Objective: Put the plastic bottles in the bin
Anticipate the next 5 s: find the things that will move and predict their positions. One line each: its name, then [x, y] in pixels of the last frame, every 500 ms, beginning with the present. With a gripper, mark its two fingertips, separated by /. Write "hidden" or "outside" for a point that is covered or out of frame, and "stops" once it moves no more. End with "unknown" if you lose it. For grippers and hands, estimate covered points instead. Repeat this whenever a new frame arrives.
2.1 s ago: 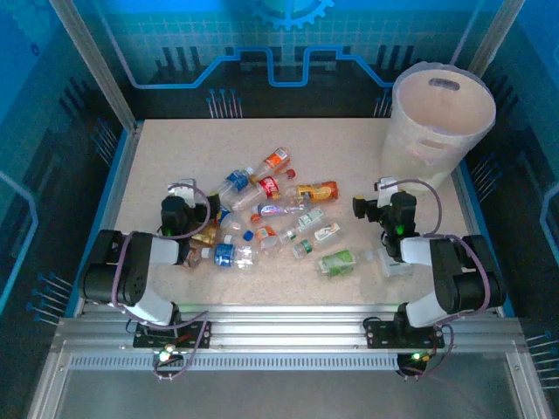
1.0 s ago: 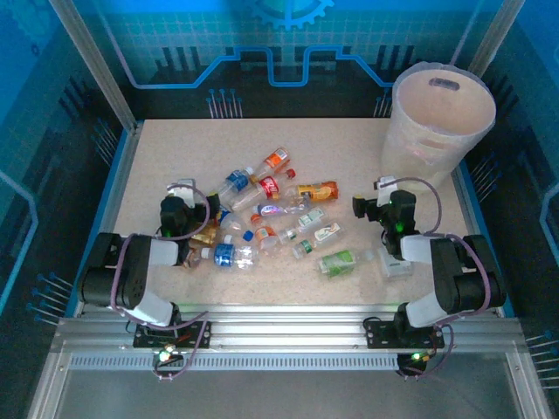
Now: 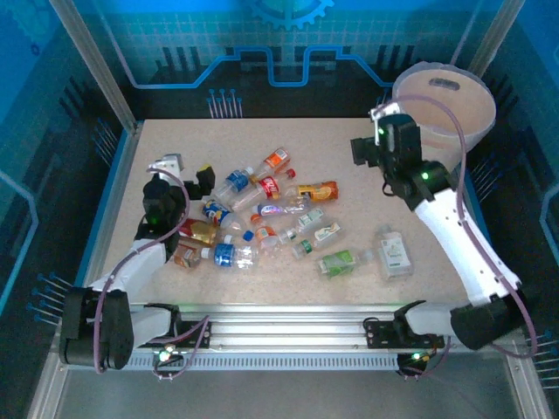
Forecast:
white bin with plastic liner: [436, 125] [436, 125] [436, 125] [436, 125] [439, 128] [436, 131] [413, 142] [394, 148] [386, 153] stops
robot's left gripper: [175, 167]/[206, 165] [183, 169]/[213, 168] [186, 170]/[215, 169] [188, 171]/[217, 171] [190, 174]/[218, 174] [189, 175]/[218, 174] stops
robot's right gripper: [363, 141]/[402, 134] [386, 114]/[427, 105] [387, 122]/[423, 108] [387, 128]/[417, 115] [393, 122]/[405, 117] [386, 127]/[387, 127] [369, 130]/[370, 130] [348, 143]/[350, 142] [340, 148]/[341, 147] [337, 149]/[340, 148] [332, 144]/[366, 131]

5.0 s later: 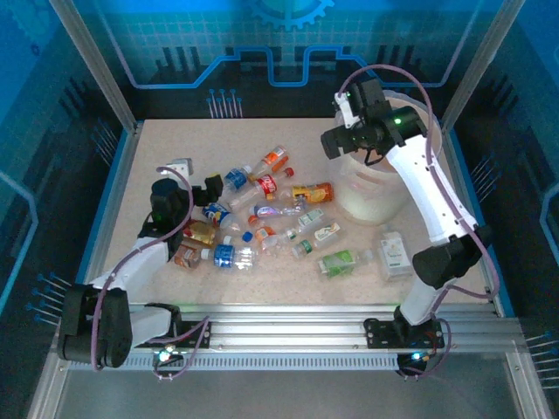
clear square bottle with white label: [393, 253] [393, 253] [393, 253] [393, 253] [393, 253] [397, 252] [402, 248] [401, 246] [403, 244] [406, 242] [409, 234]
robot's left gripper: [186, 175]/[215, 175] [177, 171]/[208, 169] stops
robot's right gripper: [331, 145]/[365, 132] [379, 177]/[420, 173] [394, 243]/[432, 250] [384, 248]/[417, 259] [379, 245]/[410, 257] [384, 243]/[415, 256] [387, 233]/[414, 251] [386, 235]/[416, 249] [384, 234]/[415, 243] [384, 239]/[414, 246] [399, 236]/[417, 241]

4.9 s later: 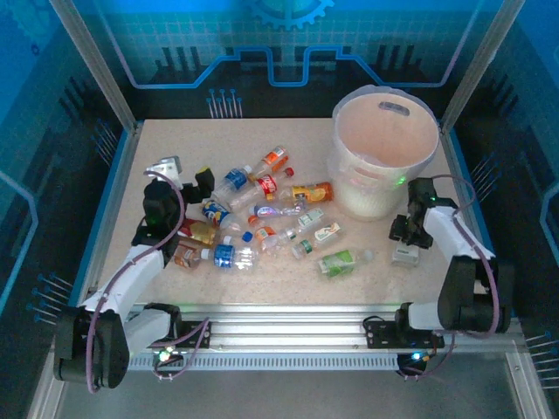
clear square bottle with white label: [409, 240] [408, 192] [407, 144] [401, 120] [385, 131] [377, 143] [374, 155] hidden hidden hidden hidden
robot's right gripper: [398, 237]/[415, 242] [426, 213]/[447, 223] [438, 159]/[464, 167] [381, 93]/[407, 93] [363, 122]/[384, 120] [358, 151]/[377, 149] [349, 167]/[377, 164] [355, 144]/[387, 141] [370, 121]/[409, 121] [372, 181]/[411, 185] [349, 243]/[384, 252]

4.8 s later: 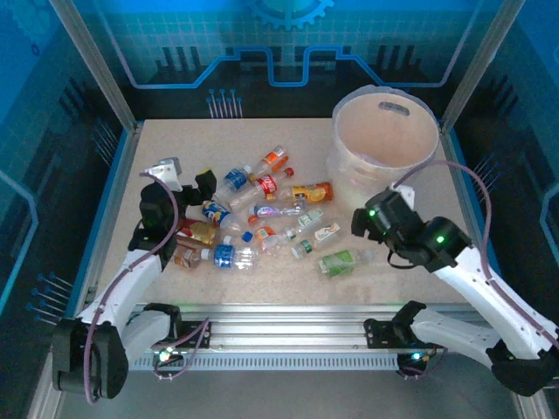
bottle with green label: [342, 263] [342, 263] [342, 263] [342, 263] [342, 264] [345, 270] [347, 267] [324, 224] [341, 187] [365, 152] [385, 129]
robot's right gripper: [363, 218]/[400, 225] [343, 259]/[374, 272] [337, 256]/[364, 274] [331, 251]/[358, 270] [332, 253]/[356, 270] [337, 260]/[356, 272] [343, 262]/[357, 269] [314, 224]/[331, 223] [299, 154]/[317, 148] [362, 111]/[381, 109] [373, 129]/[390, 127]

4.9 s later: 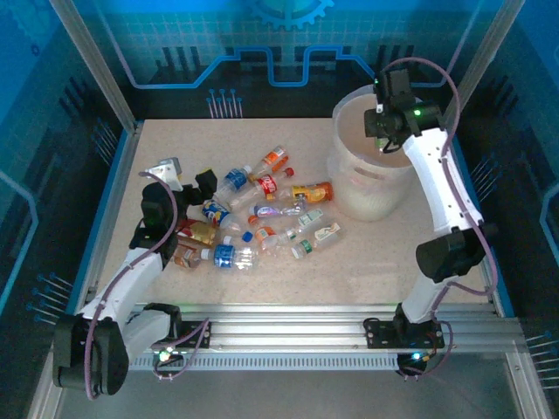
bottle with green label: [383, 127] [390, 140] [391, 152] [389, 158] hidden hidden hidden hidden hidden hidden hidden
brown coffee bottle: [177, 254] [177, 254] [177, 254] [177, 254] [177, 254] [177, 254] [177, 254] [176, 255] [173, 258] [171, 257] [153, 230]
robot's left gripper: [180, 175]/[208, 170] [180, 175]/[208, 170] [180, 176]/[208, 171] [180, 179]/[209, 173] [172, 176]/[201, 167] [156, 219]/[181, 198] [157, 263]/[177, 236] [166, 270]/[182, 243] [170, 271]/[182, 250] [171, 267]/[179, 251] [153, 240]/[162, 225]
robot's right gripper: [374, 124]/[392, 122] [375, 139]/[392, 137] [380, 156]/[398, 154] [374, 161]/[402, 158] [376, 145]/[410, 143] [370, 131]/[406, 130] [364, 140]/[401, 137] [366, 145]/[402, 143] [363, 147]/[400, 144] [358, 148]/[395, 144] [360, 140]/[399, 136]

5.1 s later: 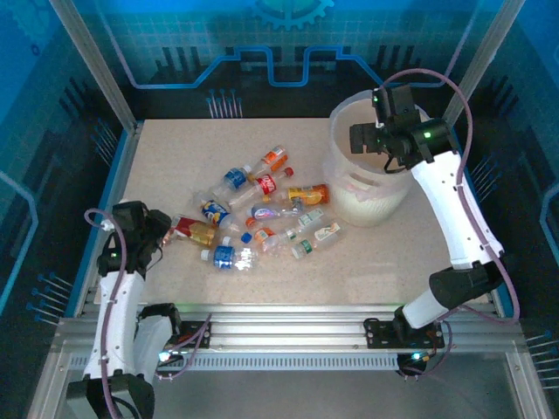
brown coffee bottle: [150, 226] [184, 175] [261, 151] [291, 149] [300, 149] [324, 147] [353, 146] [370, 147] [369, 153] [368, 161] [367, 163]
robot's left gripper: [151, 234]/[160, 219] [186, 187]/[199, 179] [266, 156]/[278, 159] [294, 157]/[304, 163] [295, 155]/[311, 167] [266, 153]/[291, 167] [222, 158]/[254, 162] [206, 163]/[238, 160] [203, 169]/[234, 163] [195, 177]/[225, 168] [168, 212]/[194, 192]
robot's right gripper: [360, 138]/[399, 135] [346, 135]/[381, 135] [314, 133]/[336, 132] [289, 127]/[308, 125] [289, 127]/[298, 126] [324, 88]/[336, 86] [372, 97]/[385, 97] [360, 133]/[371, 132] [361, 149]/[373, 150] [355, 149]/[381, 152] [360, 138]/[394, 142]

